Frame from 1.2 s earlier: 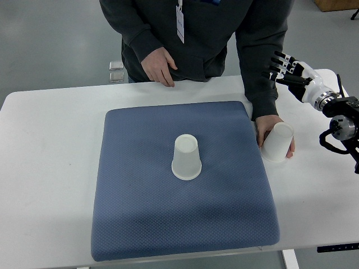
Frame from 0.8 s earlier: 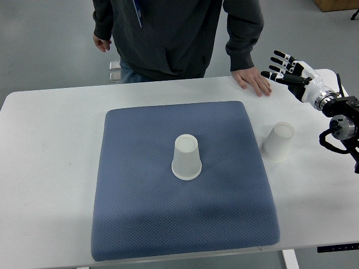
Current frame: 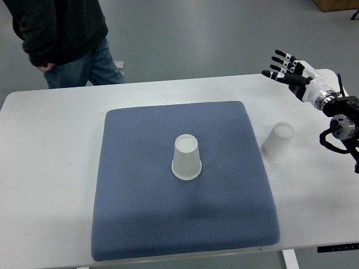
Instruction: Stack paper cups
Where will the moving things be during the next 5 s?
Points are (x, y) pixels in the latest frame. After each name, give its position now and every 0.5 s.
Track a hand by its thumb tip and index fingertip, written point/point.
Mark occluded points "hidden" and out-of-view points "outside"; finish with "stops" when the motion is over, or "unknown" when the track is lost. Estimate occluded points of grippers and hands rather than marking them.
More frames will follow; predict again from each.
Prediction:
white paper cup: (278, 142) (278, 142) (278, 142) (278, 142) (278, 142) (278, 142) (278, 140) (277, 136) (257, 114) (220, 104) (200, 114)
robot hand: (262, 72)/(275, 51) (260, 76)/(272, 53) (263, 97)/(263, 65) (272, 124)/(258, 85) (279, 133)/(262, 99) (286, 142)/(265, 113) (290, 145)/(268, 121) (287, 138)/(270, 119) (268, 115)/(250, 98) (233, 104)/(210, 87) (213, 113)/(187, 97)

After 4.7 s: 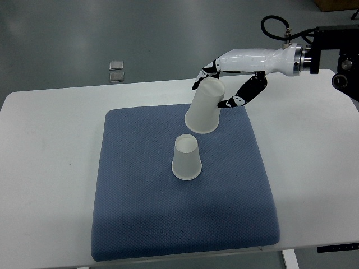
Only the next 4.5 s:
white paper cup: (205, 106) (197, 119) (188, 131) (187, 134) (185, 136) (184, 140) (185, 147) (186, 153) stops
robot hand: (218, 105)/(193, 89) (210, 117)/(183, 102) (201, 129)/(174, 116) (200, 133)/(173, 119) (198, 136)/(172, 121) (202, 132)/(180, 114) (214, 119)/(201, 93) (226, 106)/(223, 71) (234, 98)/(240, 65) (240, 94)/(255, 68)

